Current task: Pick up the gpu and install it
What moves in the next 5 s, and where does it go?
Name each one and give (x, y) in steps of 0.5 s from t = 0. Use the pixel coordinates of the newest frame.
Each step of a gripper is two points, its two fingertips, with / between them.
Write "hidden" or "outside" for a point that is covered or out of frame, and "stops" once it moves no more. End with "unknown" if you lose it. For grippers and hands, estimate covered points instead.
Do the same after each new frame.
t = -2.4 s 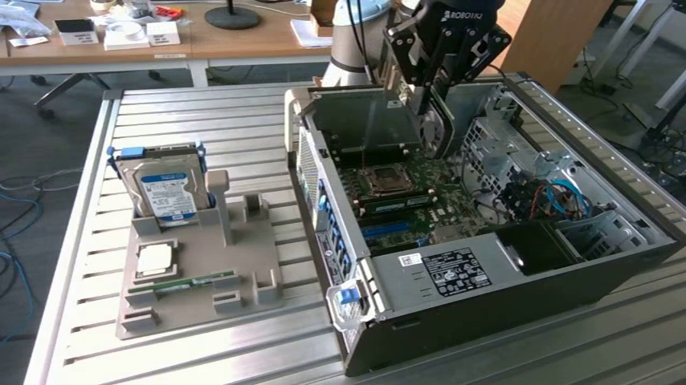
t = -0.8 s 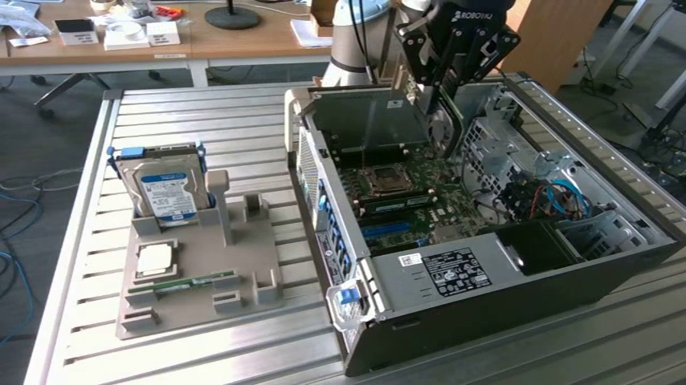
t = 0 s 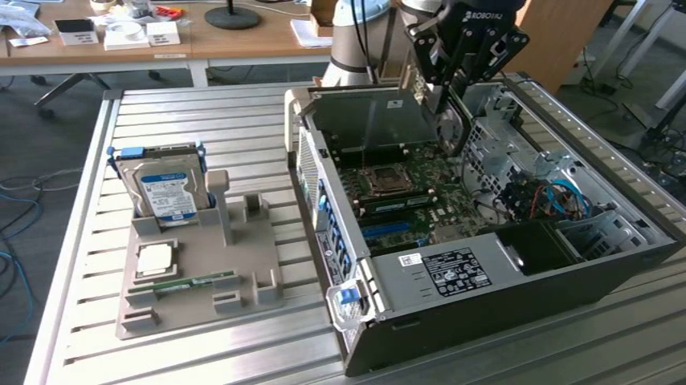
graphics card: (437, 103) (439, 103) (441, 103) (442, 103) (444, 103) (448, 102) (454, 102) (455, 102) (457, 101) stops
gripper: (448, 104)/(435, 105) (455, 103)/(442, 104) (456, 103)/(443, 104) (456, 103)/(443, 104) (456, 103)/(444, 104) (461, 103)/(448, 104) (466, 102)/(454, 103) (468, 102)/(455, 103) stops

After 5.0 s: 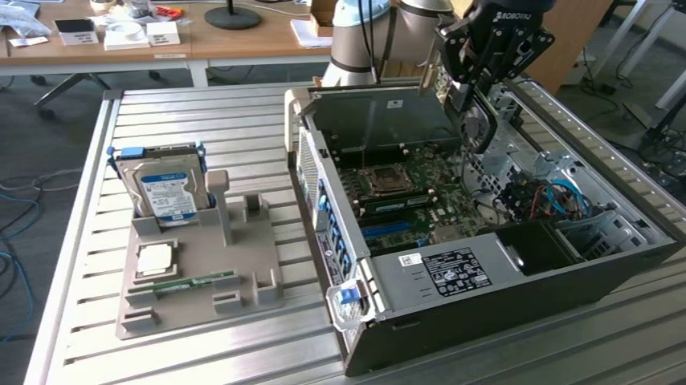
graphics card: (462, 101) (470, 100) (479, 99) (487, 98) (495, 97) (504, 96) (511, 95) (516, 94) (519, 94) stops
gripper: (473, 101)/(461, 102) (481, 100)/(468, 101) (490, 99)/(478, 100) (499, 98)/(487, 99) (507, 97)/(495, 98) (518, 96)/(506, 97) (527, 94)/(515, 95) (532, 94)/(520, 95) stops

